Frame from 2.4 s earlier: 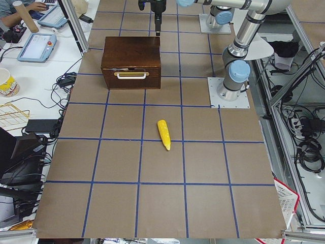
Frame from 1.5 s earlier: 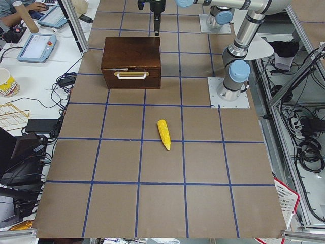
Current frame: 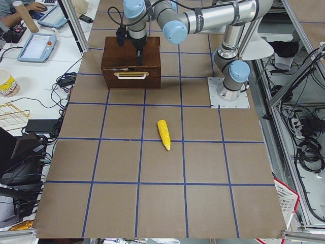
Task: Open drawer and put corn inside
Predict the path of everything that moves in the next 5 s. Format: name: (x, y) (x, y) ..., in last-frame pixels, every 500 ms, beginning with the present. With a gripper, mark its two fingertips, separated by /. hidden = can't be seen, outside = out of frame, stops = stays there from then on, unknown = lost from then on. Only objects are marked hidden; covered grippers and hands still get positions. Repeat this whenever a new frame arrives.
robot's left gripper: (140, 69)/(141, 55) (134, 85)/(136, 71) (130, 90)/(131, 76) (127, 89)/(129, 75) (128, 89)/(129, 75) (129, 90)/(130, 76) (129, 91)/(130, 77) (129, 94)/(130, 80) (129, 97)/(130, 84) (128, 99)/(130, 85) (128, 101)/(129, 87)

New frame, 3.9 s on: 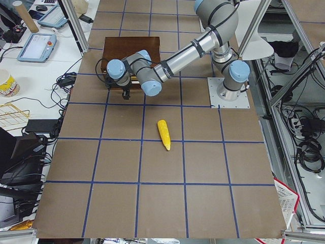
wooden drawer with white handle: (131, 76) (131, 77) (131, 79) (131, 80) (131, 82) stops
robot's left gripper: (129, 97)/(130, 83) (128, 99)/(130, 85) (128, 101)/(129, 87) (128, 103)/(129, 89) (129, 108)/(129, 94) (129, 110)/(130, 95) (132, 108)/(134, 94) (143, 112)/(149, 99) (158, 118)/(168, 107) (162, 128)/(175, 122) (160, 130)/(174, 126)

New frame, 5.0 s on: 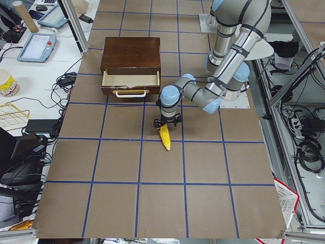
yellow corn cob: (164, 134) (164, 134) (164, 134) (163, 134) (161, 135) (158, 130) (154, 120) (147, 97) (139, 84) (133, 76) (131, 78)
robot's left gripper: (159, 130)/(174, 126) (155, 131)/(169, 129) (155, 131)/(169, 129) (155, 134)/(167, 132) (156, 133)/(163, 132) (154, 131)/(158, 130) (151, 121)/(155, 119) (142, 98)/(145, 95) (135, 82)/(136, 78) (130, 80)/(130, 76) (126, 80)/(127, 77)

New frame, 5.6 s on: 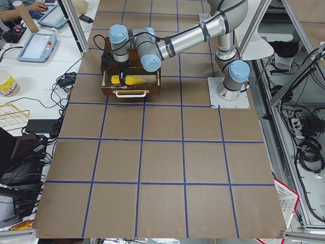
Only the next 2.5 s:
robot's left gripper: (124, 85)/(125, 77) (123, 84)/(124, 72) (125, 69)/(127, 57) (136, 45)/(139, 35) (148, 38)/(151, 29) (149, 39)/(151, 29)

